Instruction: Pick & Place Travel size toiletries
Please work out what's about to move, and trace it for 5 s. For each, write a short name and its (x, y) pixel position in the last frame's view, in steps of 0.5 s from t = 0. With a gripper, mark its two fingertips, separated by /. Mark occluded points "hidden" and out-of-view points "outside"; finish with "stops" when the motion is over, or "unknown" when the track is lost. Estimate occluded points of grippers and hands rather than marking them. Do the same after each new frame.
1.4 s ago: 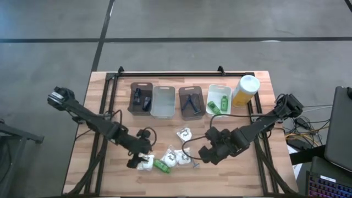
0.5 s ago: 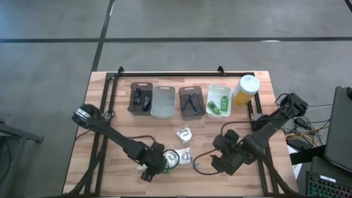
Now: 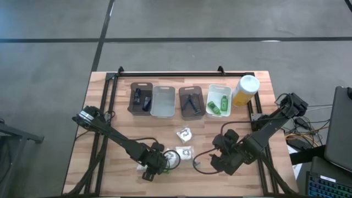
small green bottle: (162, 167) (168, 156) (174, 145) (181, 136) (190, 127) (190, 128) (192, 128) (198, 123) (217, 105) (221, 105) (219, 107)
robot's left gripper: (161, 164)/(159, 171) (157, 164)/(155, 169) (164, 148)/(164, 154) (183, 126)/(185, 131) (187, 124)/(189, 129) (187, 126)/(190, 131) (187, 126)/(190, 132) (175, 125)/(180, 135) (162, 123)/(167, 133) (153, 123)/(158, 129) (152, 119)/(157, 125)
robot's right gripper: (210, 155)/(217, 143) (210, 155)/(217, 143) (208, 152)/(216, 140) (194, 138)/(203, 133) (187, 127)/(196, 125) (187, 128)/(193, 127) (188, 129)/(192, 128) (196, 127)/(199, 126) (214, 108)/(217, 107) (217, 101)/(221, 101) (217, 104)/(224, 103)

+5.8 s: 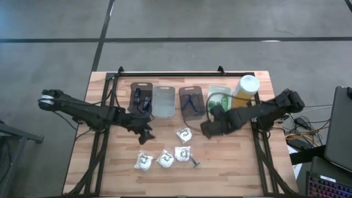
white wrapped packet: (144, 162) (144, 162) (144, 162) (144, 162) (144, 162) (145, 162) (145, 163) (149, 159) (155, 151) (160, 136) (164, 92)
robot's left gripper: (153, 130)/(155, 137) (145, 151)/(145, 160) (132, 160)/(138, 165) (133, 163)/(140, 165) (137, 162)/(144, 163) (139, 159)/(144, 161) (142, 154)/(146, 159) (147, 162)/(149, 166) (150, 165)/(150, 165) (155, 126)/(155, 126) (159, 87)/(160, 88)
robot's right gripper: (209, 123)/(219, 119) (208, 142)/(215, 137) (207, 146)/(216, 140) (208, 149)/(217, 142) (208, 149)/(217, 141) (208, 148)/(217, 141) (207, 146)/(215, 141) (206, 145)/(215, 139) (206, 144)/(214, 138) (206, 134)/(213, 129) (205, 131)/(213, 126)

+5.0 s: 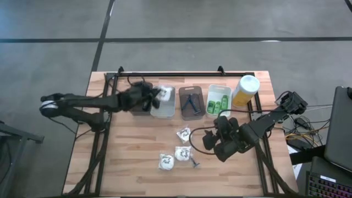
white wrapped packet: (167, 162) (167, 162) (167, 162) (167, 162) (167, 162) (166, 162) (165, 162) (162, 163) stops
white wrapped packet: (183, 154) (183, 154) (183, 154) (183, 154) (183, 154) (183, 154) (181, 153) (175, 148) (170, 145) stops
robot's left gripper: (159, 87)/(160, 88) (164, 86)/(165, 87) (157, 87)/(162, 90) (161, 99)/(164, 106) (166, 135)/(168, 141) (176, 147)/(176, 155) (183, 153)/(183, 162) (171, 146)/(173, 154) (161, 146)/(161, 155) (153, 135)/(154, 144) (151, 131)/(151, 140)
robot's right gripper: (205, 131)/(213, 126) (206, 130)/(214, 126) (207, 129)/(216, 125) (208, 134)/(218, 128) (209, 142)/(219, 136) (203, 152)/(211, 145) (206, 156)/(213, 150) (197, 158)/(204, 151) (187, 162)/(195, 155) (187, 159)/(194, 154) (191, 156)/(193, 155)

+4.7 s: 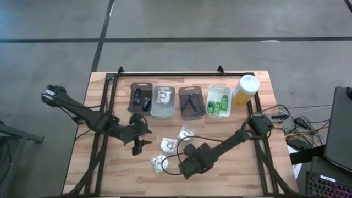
robot's left gripper: (152, 133)/(152, 142) (150, 131)/(151, 140) (147, 126)/(147, 135) (147, 116)/(148, 124) (144, 111)/(147, 117) (143, 111)/(147, 117) (143, 120)/(146, 126) (154, 132)/(155, 138) (160, 138)/(160, 145) (167, 141)/(167, 149) (164, 143)/(164, 150)
robot's right gripper: (189, 158)/(194, 154) (191, 156)/(192, 155) (188, 141)/(189, 141) (184, 106)/(184, 106) (191, 99)/(191, 99) (190, 100)/(196, 99) (180, 117)/(187, 112) (182, 147)/(190, 146) (176, 158)/(185, 158) (176, 154)/(185, 154) (174, 150)/(182, 151)

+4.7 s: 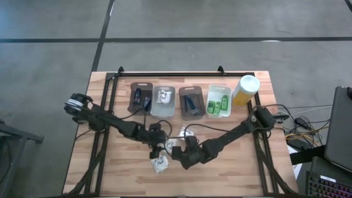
white wrapped packet: (169, 145) (167, 146) (165, 147) (165, 147) (165, 147) (165, 147) (164, 147) (157, 147) (160, 130) (162, 113) (165, 101)
robot's left gripper: (167, 142)/(167, 149) (163, 143)/(163, 150) (165, 139)/(164, 147) (174, 134)/(172, 142) (178, 138)/(172, 144) (179, 142)/(175, 146) (178, 142)/(174, 146) (168, 142)/(167, 143) (164, 137)/(164, 137) (166, 108)/(165, 108) (164, 82)/(164, 82)
robot's right gripper: (174, 152)/(183, 153) (174, 151)/(181, 151) (175, 151)/(182, 150) (188, 154)/(196, 152) (189, 156)/(199, 154) (197, 160)/(206, 158) (200, 162)/(209, 161) (201, 160)/(211, 159) (202, 160)/(210, 159) (199, 155)/(208, 154) (197, 152)/(207, 151)

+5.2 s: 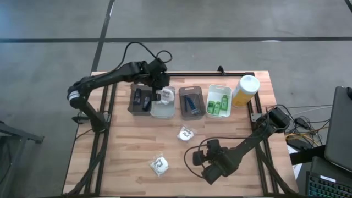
white wrapped packet: (166, 96) (163, 98) (162, 99) (162, 101) (162, 105) stops
robot's left gripper: (164, 85)/(164, 85) (159, 92)/(159, 92) (160, 95)/(160, 95) (162, 90)/(163, 91) (158, 84)/(158, 91) (150, 128)/(146, 135) (147, 159)/(145, 166) (147, 166)/(150, 169) (154, 163)/(157, 168) (153, 153)/(155, 159) (154, 155)/(155, 161)
robot's right gripper: (198, 152)/(207, 151) (202, 148)/(211, 147) (205, 141)/(214, 139) (206, 140)/(215, 139) (205, 140)/(215, 139) (198, 146)/(208, 144) (184, 157)/(191, 154) (181, 158)/(189, 153) (182, 164)/(190, 158) (181, 159)/(189, 154) (180, 157)/(189, 152)

